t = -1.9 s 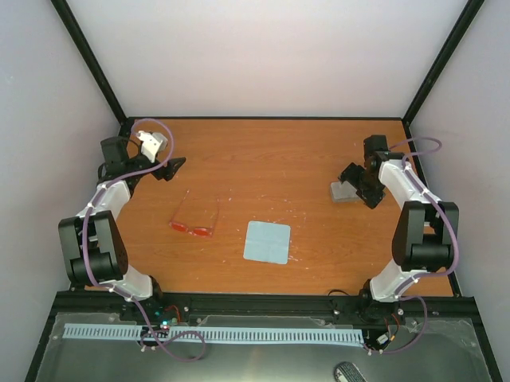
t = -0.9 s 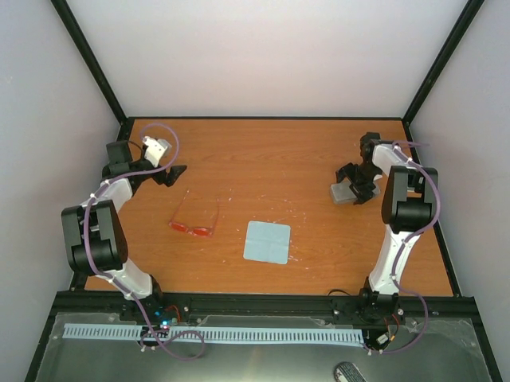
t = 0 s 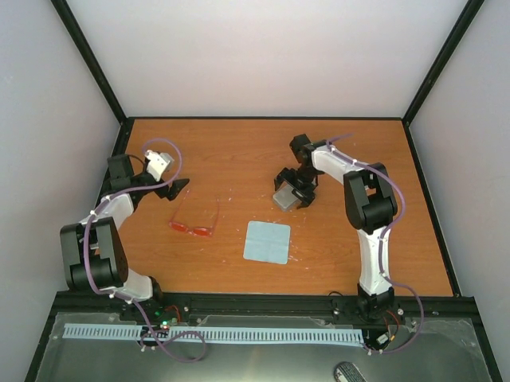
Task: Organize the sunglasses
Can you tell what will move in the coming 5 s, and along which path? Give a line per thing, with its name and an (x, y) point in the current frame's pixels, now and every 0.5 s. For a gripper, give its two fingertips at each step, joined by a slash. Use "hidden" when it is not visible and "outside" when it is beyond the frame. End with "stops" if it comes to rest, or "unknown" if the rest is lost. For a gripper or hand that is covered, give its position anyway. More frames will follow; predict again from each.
gray glasses case with green lining: (295, 191) (295, 191) (295, 191) (292, 194) (278, 200) (273, 200) (273, 200) (273, 200) (272, 199) (269, 195) (270, 190)
robot's left gripper: (170, 162)/(188, 180) (168, 158)/(187, 177) (166, 156)/(185, 173) (166, 156)/(186, 173) (169, 162)/(188, 179) (169, 160)/(187, 179) (168, 163)/(186, 182) (168, 162)/(186, 181) (168, 162)/(186, 181) (170, 162)/(188, 181) (189, 161)/(205, 182)
robot's right gripper: (277, 190)/(298, 208) (330, 160)/(337, 165) (327, 167)/(328, 167) (312, 183)/(312, 183) (301, 200)/(304, 201) (292, 188)/(318, 178) (281, 200)/(297, 179) (272, 213)/(285, 192) (274, 211)/(284, 195) (271, 206)/(282, 192) (268, 201)/(281, 190)

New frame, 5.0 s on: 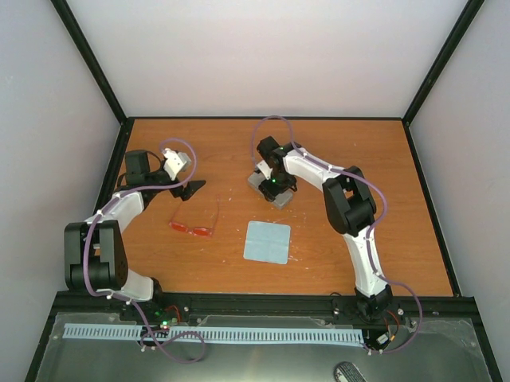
gray glasses case with green lining: (270, 190) (270, 189) (271, 188) (269, 185) (249, 171) (240, 171) (239, 171) (242, 170) (242, 165) (253, 170) (266, 175)
robot's left gripper: (189, 161)/(204, 182) (189, 162)/(204, 183) (189, 162)/(204, 183) (192, 163)/(206, 183) (209, 162)/(222, 182) (214, 154)/(227, 172) (219, 152)/(231, 171) (221, 150)/(234, 172) (224, 154)/(237, 176) (221, 161)/(235, 182) (199, 164)/(216, 183)
robot's right gripper: (268, 200)/(282, 189) (267, 200)/(283, 188) (268, 197)/(284, 186) (268, 194)/(282, 185) (245, 173)/(257, 169) (238, 178)/(250, 175) (237, 178)/(249, 175) (239, 177)/(252, 174) (239, 168)/(252, 166) (249, 172)/(262, 169) (266, 174)/(278, 175)

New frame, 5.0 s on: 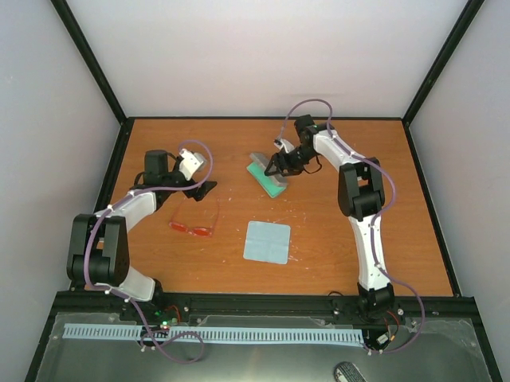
gray glasses case with green lining: (267, 175) (269, 178) (275, 175) (275, 175) (278, 171) (280, 168) (280, 169) (277, 174) (277, 184) (279, 189) (279, 189)
robot's left gripper: (199, 164)/(216, 183) (199, 164)/(216, 183) (200, 163)/(216, 182) (200, 163)/(217, 182) (200, 163)/(217, 182) (201, 162)/(217, 182) (201, 161)/(217, 181) (201, 162)/(217, 181) (201, 164)/(217, 184) (203, 164)/(219, 184) (226, 182)/(234, 199)
robot's right gripper: (266, 175)/(277, 176) (269, 178)/(279, 181) (271, 178)/(290, 180) (269, 172)/(269, 172) (271, 186)/(271, 186) (274, 195)/(274, 195) (269, 163)/(270, 163) (272, 178)/(272, 178) (283, 197)/(283, 197) (285, 188)/(295, 188) (284, 224)/(293, 223)

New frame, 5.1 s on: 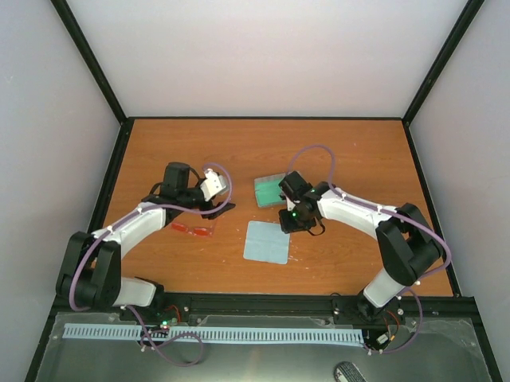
robot's left gripper: (227, 189)/(234, 205) (225, 193)/(232, 211) (225, 193)/(233, 211) (238, 214)/(243, 228) (245, 215)/(248, 227) (252, 216)/(254, 224) (253, 224)/(255, 230) (256, 218)/(259, 225) (259, 219)/(261, 224) (261, 221)/(261, 221) (263, 217)/(263, 217)

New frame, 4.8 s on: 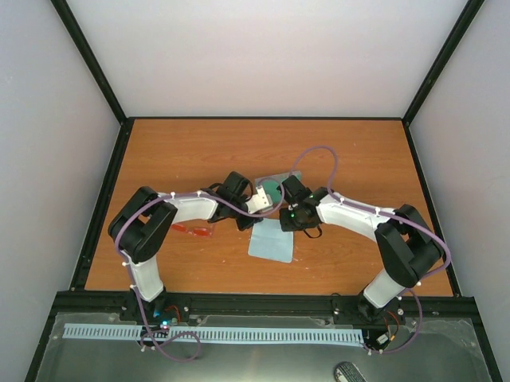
robot's left gripper: (262, 220)/(262, 220) (262, 219)/(262, 219) (260, 225)/(260, 225) (259, 235)/(259, 235) (258, 241)/(258, 241) (255, 242)/(256, 246) (254, 237)/(256, 243) (251, 231)/(253, 237) (248, 228)/(250, 233) (249, 231)/(251, 236) (252, 234)/(254, 238)
robot's right gripper: (289, 224)/(289, 224) (289, 227)/(290, 227) (289, 235)/(290, 235) (285, 242)/(287, 242) (285, 245)/(290, 245) (282, 246)/(290, 246) (284, 241)/(296, 241) (284, 244)/(297, 244) (283, 243)/(288, 243) stops

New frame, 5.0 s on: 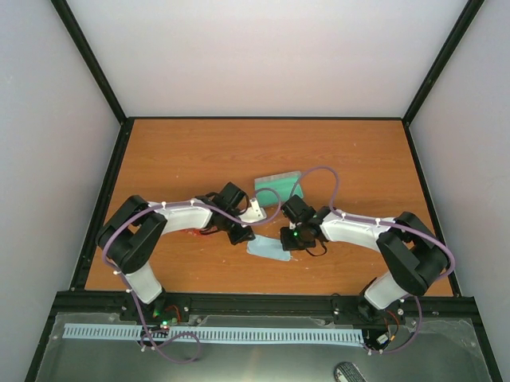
light blue cleaning cloth: (269, 247) (273, 247) (277, 234) (281, 216) (281, 203) (282, 199) stops
robot's left gripper: (252, 234)/(254, 238) (255, 239)/(255, 239) (261, 227)/(261, 227) (263, 211)/(263, 211) (263, 199)/(263, 199) (263, 194)/(263, 194) (262, 189)/(262, 189) (262, 190)/(262, 190) (259, 189)/(261, 192) (248, 187)/(258, 199) (183, 185)/(187, 189)
robot's right gripper: (286, 245)/(287, 245) (290, 244)/(291, 244) (295, 228)/(295, 228) (300, 210)/(300, 210) (300, 197)/(301, 197) (298, 189)/(298, 189) (297, 186)/(297, 186) (293, 187)/(297, 187) (290, 188)/(303, 186) (298, 180)/(310, 179) (253, 199)/(256, 198)

